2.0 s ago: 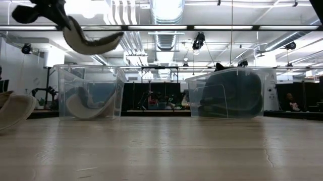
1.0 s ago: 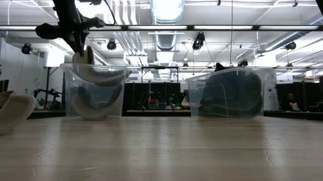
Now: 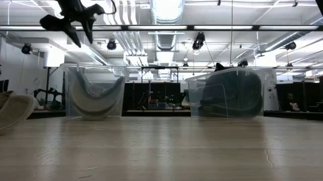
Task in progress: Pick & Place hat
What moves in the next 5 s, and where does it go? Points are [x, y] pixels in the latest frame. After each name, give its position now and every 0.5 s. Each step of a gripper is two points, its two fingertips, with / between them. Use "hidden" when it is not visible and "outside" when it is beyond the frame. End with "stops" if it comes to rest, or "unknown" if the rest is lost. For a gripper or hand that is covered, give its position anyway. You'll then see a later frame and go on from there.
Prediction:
tan cap: [11, 112] [11, 112] [11, 112] [11, 112] [11, 112] [11, 112] [11, 112] [11, 112] [11, 112] [11, 112] [22, 72]
robot's left gripper: [86, 46]/[95, 41] [90, 26]/[98, 19] [91, 10]/[96, 2] outside outside outside [45, 26]/[32, 4] [48, 58]/[28, 42] [50, 92]/[28, 84] [44, 106]/[25, 101] [42, 66]/[41, 66]
robot's right gripper: outside outside/[143, 1] outside/[116, 17] [95, 35]/[107, 53] [72, 22]/[85, 46] [125, 59]/[135, 76] [150, 40]/[156, 58] [151, 37]/[157, 53] [152, 37]/[158, 53] [152, 37]/[158, 53] [152, 33]/[159, 50]

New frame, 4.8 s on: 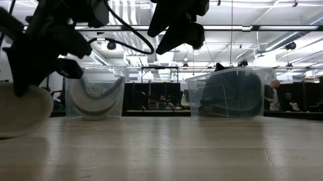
tan cap: [18, 110] [28, 16] [30, 11] [26, 6] [29, 9] [28, 8] [33, 14] [63, 17] hidden hidden hidden
robot's left gripper: [40, 92]/[38, 91] [42, 9]/[41, 8] outside outside outside outside outside outside outside outside outside
robot's right gripper: [152, 37]/[158, 53] [153, 12]/[159, 33] outside outside outside outside outside [121, 10]/[121, 10] outside outside outside

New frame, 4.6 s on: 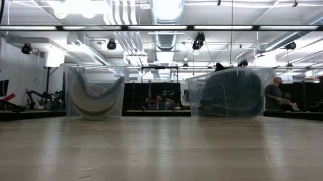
tan cap: hidden hidden hidden hidden hidden hidden hidden [109, 15] [103, 45] [98, 72] [96, 80]
robot's left gripper: outside outside outside outside outside outside outside outside [87, 37]/[88, 37] [88, 63]/[89, 63] [86, 62]/[95, 60]

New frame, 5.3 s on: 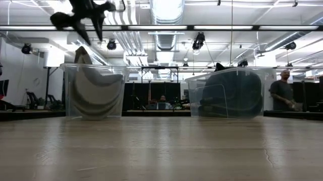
robot's left gripper: [95, 44]/[105, 39] outside outside outside outside outside [70, 14]/[70, 14] [74, 22]/[74, 22] [75, 24]/[75, 24] stops
robot's right gripper: outside outside outside outside [235, 1]/[235, 1] [251, 7]/[250, 7] [257, 26]/[257, 26] [259, 30]/[259, 30] [259, 38]/[259, 38] stops

